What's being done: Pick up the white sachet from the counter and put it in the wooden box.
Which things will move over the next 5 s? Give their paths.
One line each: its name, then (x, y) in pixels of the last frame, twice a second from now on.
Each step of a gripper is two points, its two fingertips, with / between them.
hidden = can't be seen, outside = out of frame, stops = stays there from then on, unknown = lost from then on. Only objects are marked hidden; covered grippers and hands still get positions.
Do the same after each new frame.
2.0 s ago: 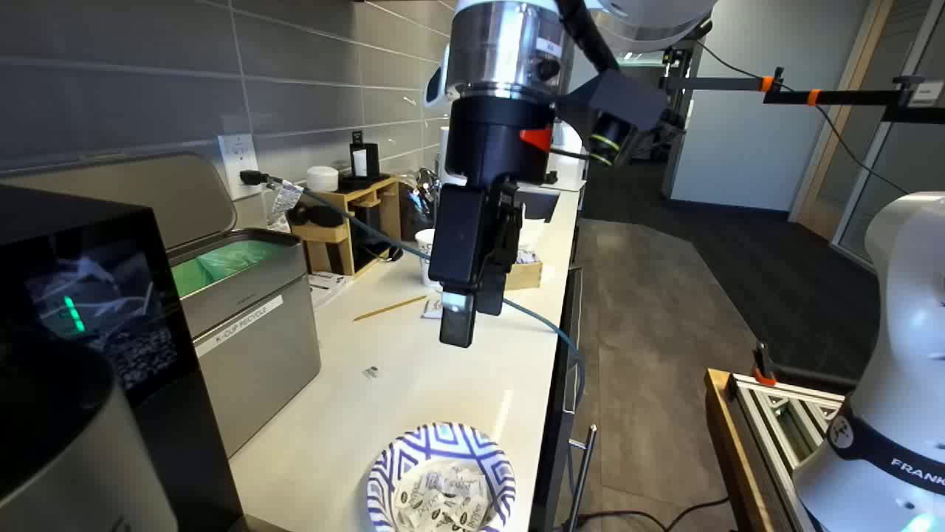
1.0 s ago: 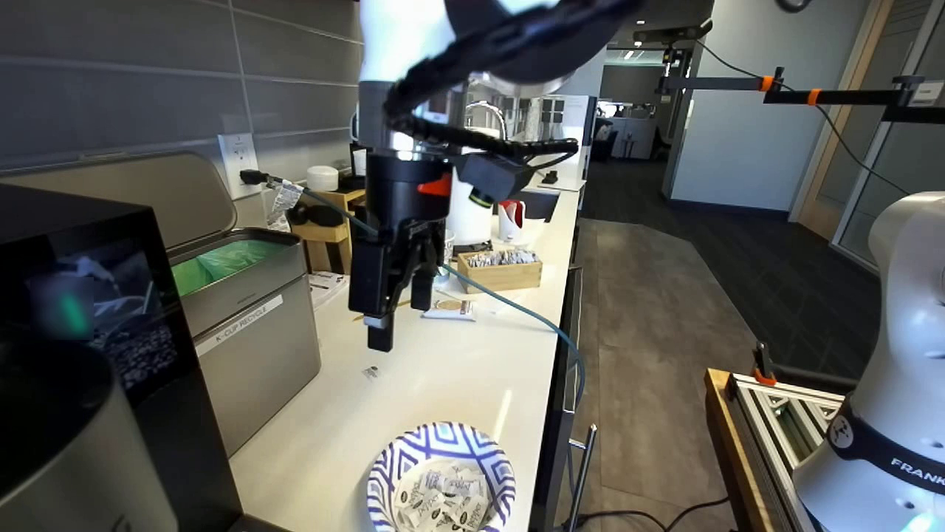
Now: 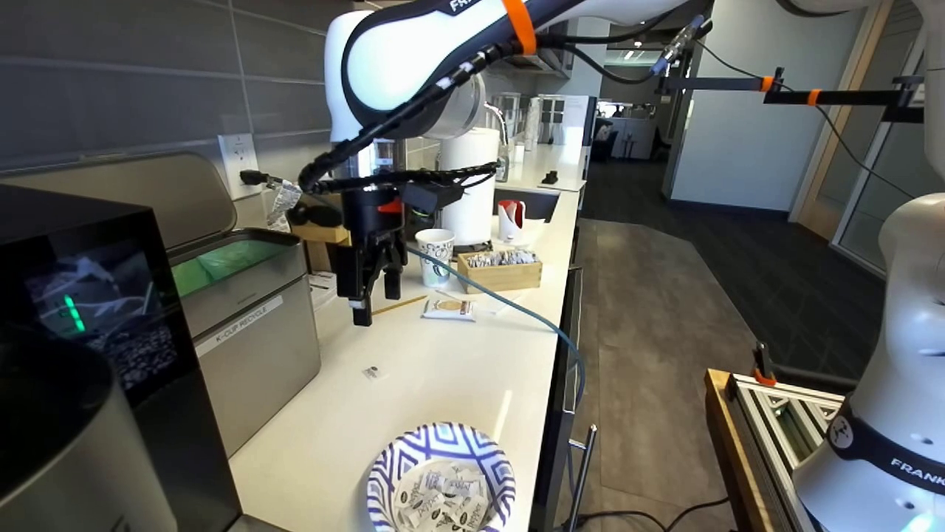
gripper: (393, 298)/(367, 323) (388, 302)/(361, 327) (397, 318)/(373, 345) (387, 330)/(366, 365) (389, 329)/(371, 370) (389, 352)/(375, 397) (390, 361)/(371, 408) (381, 356)/(361, 401) (371, 353)/(346, 395) (382, 338)/(358, 373) (388, 327)/(366, 360)

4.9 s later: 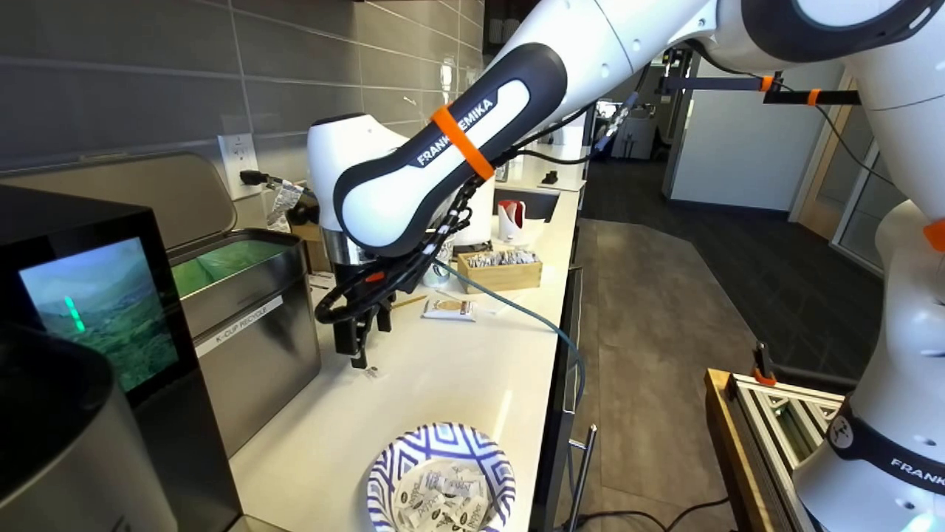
small white sachet: (372, 371) (372, 371) (372, 371) (372, 371) (372, 371) (375, 370) (379, 369) (384, 368) (393, 354) (410, 287) (425, 265)
gripper: (385, 330)/(363, 364) (404, 320)/(388, 352) (405, 335)/(390, 368) (389, 349)/(374, 387) (382, 349)/(363, 390) (380, 347)/(359, 386) (384, 346)/(364, 379) (389, 359)/(382, 371) (392, 353)/(392, 354) (403, 283)/(402, 283) (445, 233)/(444, 233)

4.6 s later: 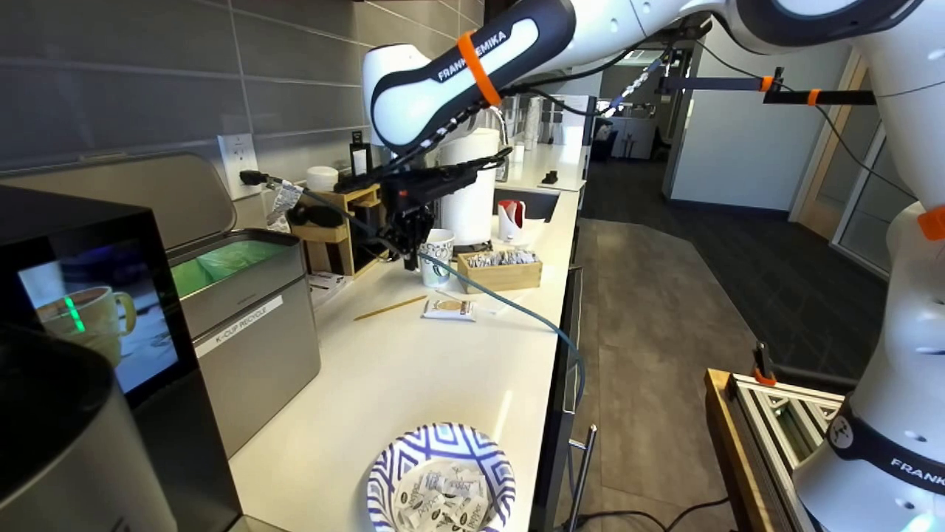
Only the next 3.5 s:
small white sachet: (413, 272) (428, 263) (443, 254) (450, 250) (469, 236) (490, 228) (496, 237) (501, 242)
gripper: (413, 268)/(412, 269) (451, 231)/(450, 231) (452, 246)/(452, 247) (453, 248)/(452, 248) (467, 233)/(466, 233) (499, 222)/(498, 222) (500, 231)/(499, 231) (505, 241)/(501, 243)

